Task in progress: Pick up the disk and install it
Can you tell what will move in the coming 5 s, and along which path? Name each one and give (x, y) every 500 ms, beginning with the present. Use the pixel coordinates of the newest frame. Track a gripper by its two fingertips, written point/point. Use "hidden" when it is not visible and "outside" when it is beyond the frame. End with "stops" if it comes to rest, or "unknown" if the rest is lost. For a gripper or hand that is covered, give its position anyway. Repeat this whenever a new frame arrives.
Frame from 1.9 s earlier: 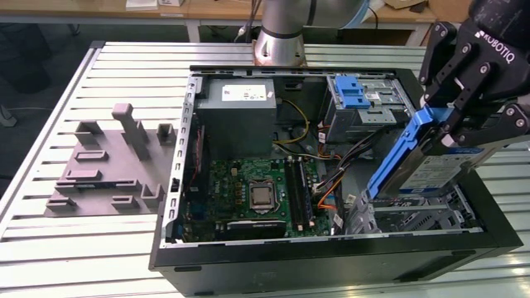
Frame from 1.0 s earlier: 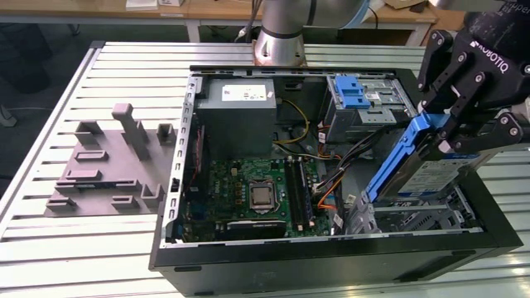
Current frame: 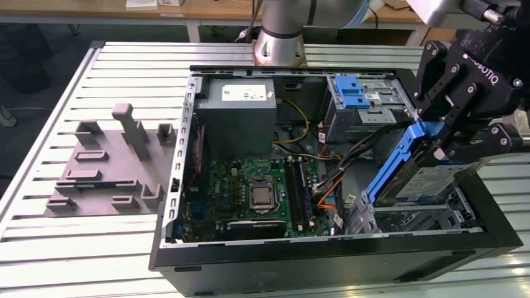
hard disk in blue caddy: (427, 170) (423, 176) (400, 206) (395, 212) stops
black Robotiq gripper: (412, 146)/(421, 162) (412, 145)/(421, 164) (407, 140)/(420, 167) (405, 145)/(417, 168) (402, 152)/(412, 170) (401, 156)/(409, 171) (400, 160)/(405, 172) (399, 163)/(402, 172) stops

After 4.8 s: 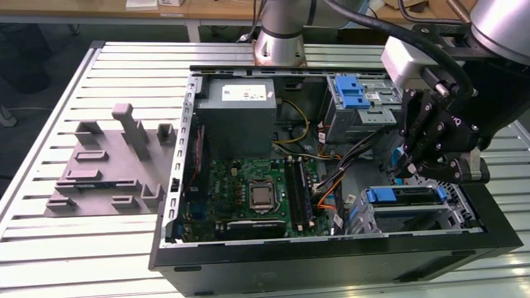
black power connector with red wires: (407, 160) (407, 160) (407, 160) (407, 160) (409, 164) (413, 167) (416, 168) (418, 169) (419, 169) stops
black Robotiq gripper: (397, 164)/(400, 175) (398, 164)/(401, 174) (400, 166)/(401, 173) (400, 167)/(401, 173) (405, 167)/(407, 174) (410, 168)/(413, 174) (413, 168)/(416, 175) (415, 168)/(418, 174) (417, 168)/(419, 174) stops

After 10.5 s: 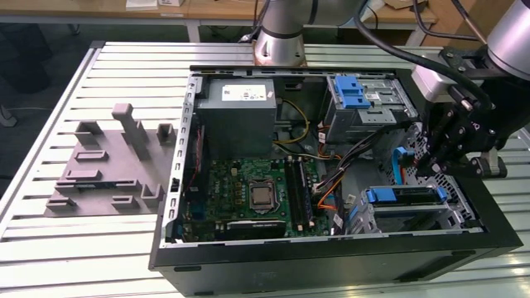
black power connector with red wires: (422, 173) (422, 176) (422, 179) (422, 181) (422, 184) stops
black Robotiq gripper: (420, 168)/(422, 175) (419, 171)/(421, 177) (419, 174)/(420, 180) (418, 176)/(420, 183) (418, 179)/(419, 185) (417, 180)/(419, 187) stops

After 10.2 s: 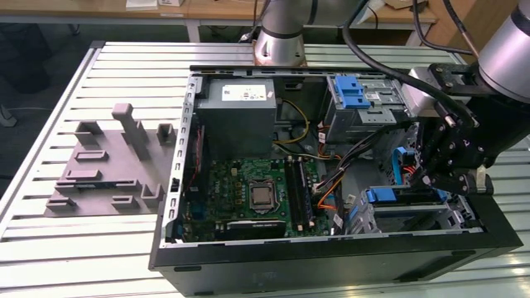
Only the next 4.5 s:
black Robotiq gripper: (412, 179)/(415, 187) (414, 174)/(416, 183) (415, 169)/(418, 179) (416, 165)/(418, 175) (413, 161)/(415, 171) (410, 157)/(412, 167) (407, 154)/(409, 163) stops

